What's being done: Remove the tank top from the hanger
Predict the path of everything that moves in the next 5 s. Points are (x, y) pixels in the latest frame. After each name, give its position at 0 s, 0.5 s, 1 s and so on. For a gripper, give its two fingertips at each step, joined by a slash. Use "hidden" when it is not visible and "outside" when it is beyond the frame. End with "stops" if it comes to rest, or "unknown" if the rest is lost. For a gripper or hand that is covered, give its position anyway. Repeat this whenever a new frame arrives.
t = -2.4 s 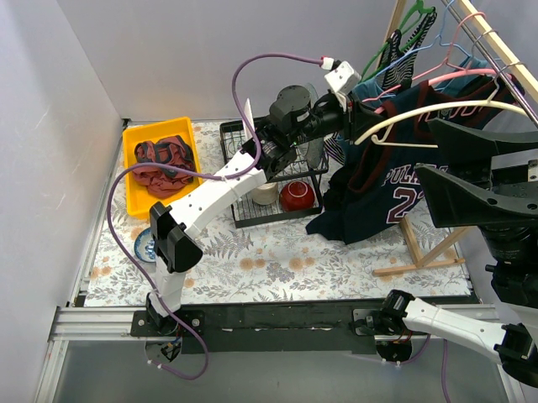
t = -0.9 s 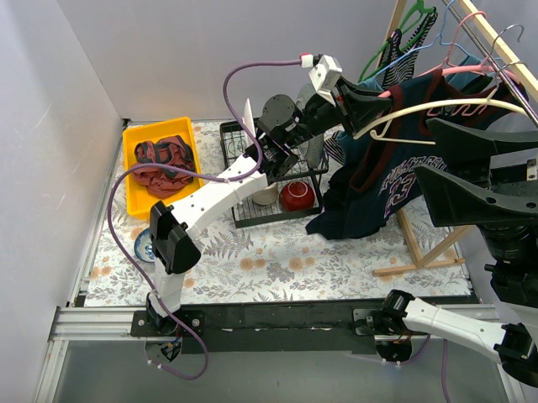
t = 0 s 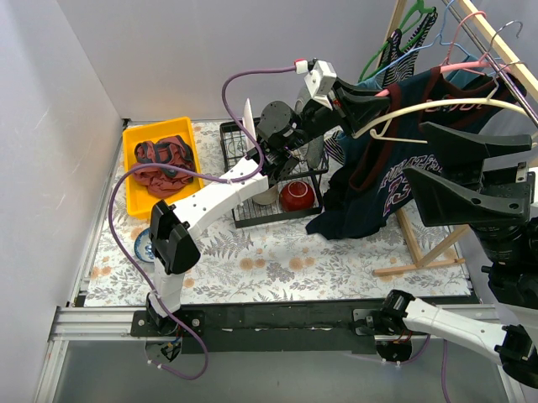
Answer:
navy tank top with maroon trim: (393, 157) (391, 156) (390, 156) (387, 157) (382, 157) (374, 160) (355, 174) (338, 185) (330, 191) (322, 198) (316, 212)
thick pink hanger with wavy bar: (447, 86) (443, 86) (440, 86) (434, 89) (426, 92) (402, 97) (361, 120) (338, 134) (326, 144) (310, 156) (304, 177)
robot's left gripper: (391, 95)/(392, 96) (385, 95)/(386, 97) (382, 95)/(383, 97) (374, 100)/(375, 102) (365, 103)/(366, 105) (335, 113)/(336, 115) (297, 135)/(298, 137) (279, 148)/(280, 150) (272, 158)/(273, 160) (247, 139)/(264, 168) (268, 153)/(281, 175)
robot's right gripper: (405, 162)/(420, 121) (401, 162)/(416, 122) (394, 160)/(410, 122) (397, 157)/(413, 122) (386, 150)/(405, 119) (384, 113)/(411, 100) (378, 84)/(410, 80) (357, 88)/(381, 85) (358, 96)/(358, 96) (340, 102)/(340, 102) (321, 125)/(321, 125)

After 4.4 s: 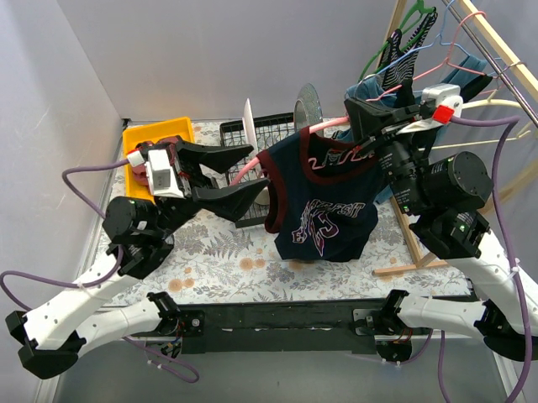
navy tank top with maroon trim: (324, 195) (316, 211) (314, 214) (312, 214) (308, 212) (305, 210) (301, 207) (298, 206) (296, 201) (298, 197) (304, 199)
thick pink hanger with wavy bar: (312, 151) (304, 176) (303, 178) (304, 176) (309, 169) (313, 161) (315, 156) (313, 153) (323, 163) (341, 182) (373, 197)
robot's left gripper: (252, 146)/(266, 174) (257, 144)/(272, 172) (269, 172)/(278, 187) (264, 175)/(269, 183) (267, 180)/(267, 180) (235, 177)/(235, 177) (210, 169)/(210, 169) (202, 168)/(202, 168) (193, 165)/(193, 165) (217, 162)/(217, 162) (226, 158)/(226, 158)
robot's right gripper: (348, 98)/(348, 98) (323, 123)/(323, 123) (318, 130)/(318, 130) (318, 130)/(318, 130) (320, 132)/(320, 132) (339, 124)/(339, 124) (365, 112)/(366, 112) (358, 113)/(359, 113) (380, 106)/(380, 106) (352, 107)/(352, 107) (403, 112)/(403, 111)

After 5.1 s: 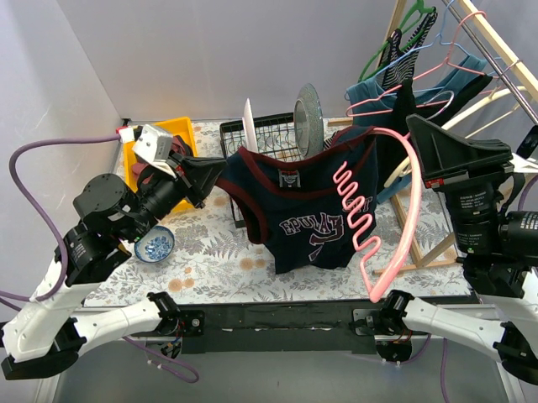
navy tank top with maroon trim: (306, 200) (312, 203) (301, 216) (268, 212) (227, 210) (204, 198) (204, 205) (203, 206) (203, 207) (203, 207) (178, 170)
thick pink hanger with wavy bar: (384, 201) (413, 215) (453, 218) (454, 218) (447, 220) (445, 224) (431, 225) (417, 227) (412, 228) (407, 228) (406, 229)
robot's left gripper: (227, 158)/(227, 158) (235, 154)/(235, 154) (231, 151)/(231, 151) (201, 130)/(201, 130) (150, 70)/(150, 70) (105, 54)/(105, 54) (141, 159)/(162, 147) (147, 174)/(166, 152) (166, 196)/(182, 177) (179, 193)/(181, 190) (149, 126)/(149, 126)
robot's right gripper: (409, 113)/(409, 113) (440, 115)/(440, 115) (486, 106)/(486, 106) (484, 111)/(484, 111) (472, 115)/(472, 115) (483, 126)/(483, 126) (464, 129)/(464, 129) (454, 136)/(454, 136) (443, 140)/(443, 140) stops

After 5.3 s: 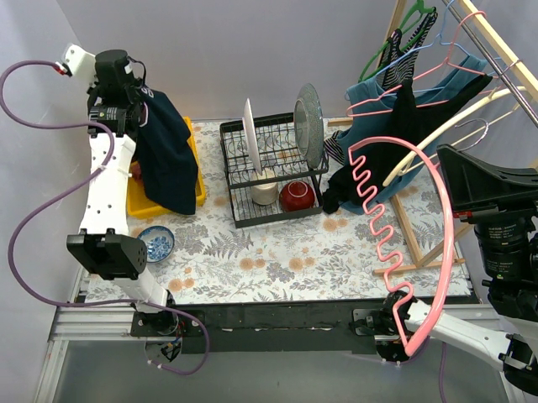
navy tank top with maroon trim: (164, 149) (160, 144) (150, 135) (154, 143) (162, 156) (164, 158) stops
thick pink hanger with wavy bar: (406, 230) (407, 230) (408, 229) (411, 231) (413, 234) (413, 236) (412, 234) (414, 231) (414, 232) stops
robot's left gripper: (122, 81)/(122, 81) (123, 74)/(123, 74) (122, 57)/(122, 57) (143, 128)/(143, 128) (141, 172)/(141, 171) (123, 169)/(138, 149) (141, 149)/(154, 135) (164, 171)/(170, 162) (161, 147)/(181, 136) (173, 174)/(192, 166) (178, 179)/(183, 177)
robot's right gripper: (440, 142)/(440, 142) (440, 141)/(440, 141) (445, 140)/(445, 140) (441, 144)/(441, 144) (450, 151)/(450, 151) (445, 152)/(445, 152) (445, 156)/(445, 156) (453, 155)/(453, 155) (451, 155)/(451, 154) (449, 156)/(449, 156) (453, 158)/(453, 158)

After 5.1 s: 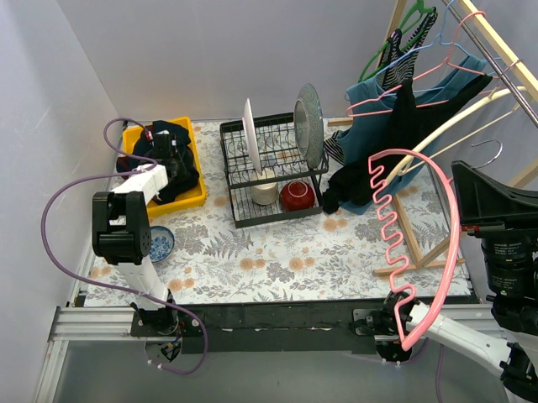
thick pink hanger with wavy bar: (417, 235) (420, 237) (425, 238) (425, 238) (425, 238) (421, 237) (417, 236) (414, 234) (411, 232) (410, 232) (389, 223)
robot's left gripper: (178, 179)/(182, 177) (167, 179)/(183, 172) (184, 136)/(184, 136) (191, 169)/(191, 169) (186, 177)/(191, 173) (123, 157)/(138, 138) (121, 173)/(137, 155) (119, 171)/(136, 155) (131, 159)/(131, 159) (148, 159)/(148, 159) (138, 173)/(153, 161)
robot's right gripper: (455, 158)/(455, 158) (462, 161)/(462, 161) (466, 161)/(466, 161) (467, 161)/(467, 161) (467, 161)/(467, 161) (453, 162)/(453, 162) (453, 162)/(453, 162) (446, 160)/(446, 159) stops

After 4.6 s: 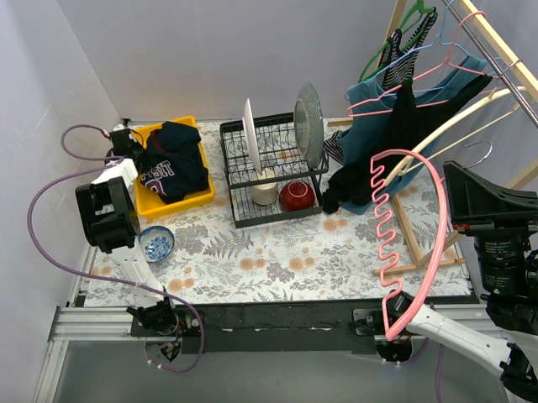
thick pink hanger with wavy bar: (410, 232) (384, 221) (358, 210) (343, 191) (331, 179) (325, 177) (326, 179) (327, 169) (334, 164) (345, 154) (372, 143)
robot's left gripper: (151, 164)/(151, 164) (131, 166)/(151, 150) (129, 108)/(152, 94) (248, 119)/(263, 131) (268, 152)/(271, 179) (280, 170)/(286, 192) (269, 155)/(280, 181) (265, 171)/(275, 193) (279, 184)/(279, 185) (288, 171)/(288, 172) (315, 160)/(315, 162)
robot's right gripper: (446, 159)/(447, 159) (443, 157)/(443, 157) (383, 144)/(383, 144) (352, 127)/(352, 127) (355, 124)/(355, 124) (348, 118)/(349, 118) (346, 125)/(346, 125) (339, 120)/(339, 120) (341, 119)/(342, 119) (355, 110)/(380, 106) (398, 86)/(432, 74)

